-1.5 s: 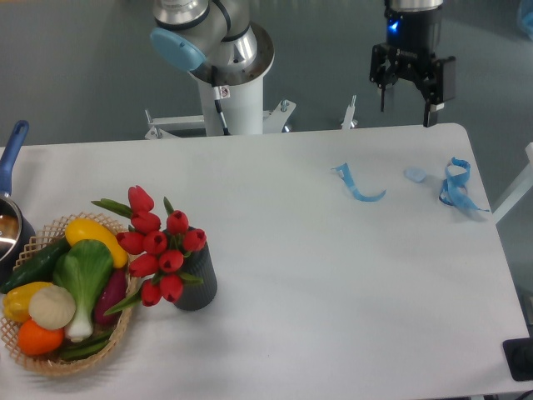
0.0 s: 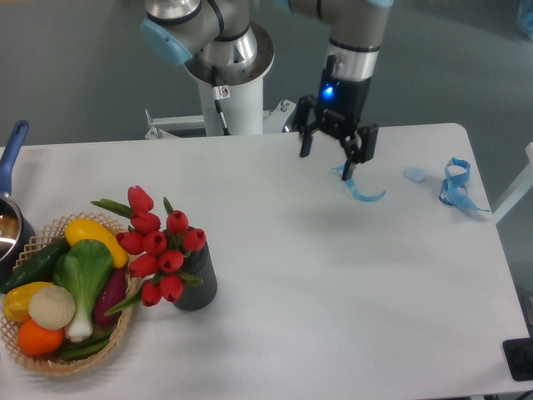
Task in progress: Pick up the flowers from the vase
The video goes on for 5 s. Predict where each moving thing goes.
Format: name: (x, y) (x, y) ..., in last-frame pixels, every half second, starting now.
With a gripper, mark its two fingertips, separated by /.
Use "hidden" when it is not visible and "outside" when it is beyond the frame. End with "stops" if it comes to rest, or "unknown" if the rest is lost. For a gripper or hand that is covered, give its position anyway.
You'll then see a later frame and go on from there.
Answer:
red tulip bouquet: (158, 252) (158, 252) (158, 252) (158, 252) (158, 252) (156, 253) (158, 258) (150, 244) (151, 207) (198, 160) (286, 152)
gripper: (342, 177)/(304, 156) (285, 205)/(244, 178) (234, 224)/(196, 192) (214, 244)/(179, 210) (198, 263)/(165, 226) (185, 263)/(162, 236) (178, 260)/(168, 247) (170, 250)/(158, 237) (164, 218)/(149, 205) (198, 173)/(179, 160) (301, 172)/(280, 163)

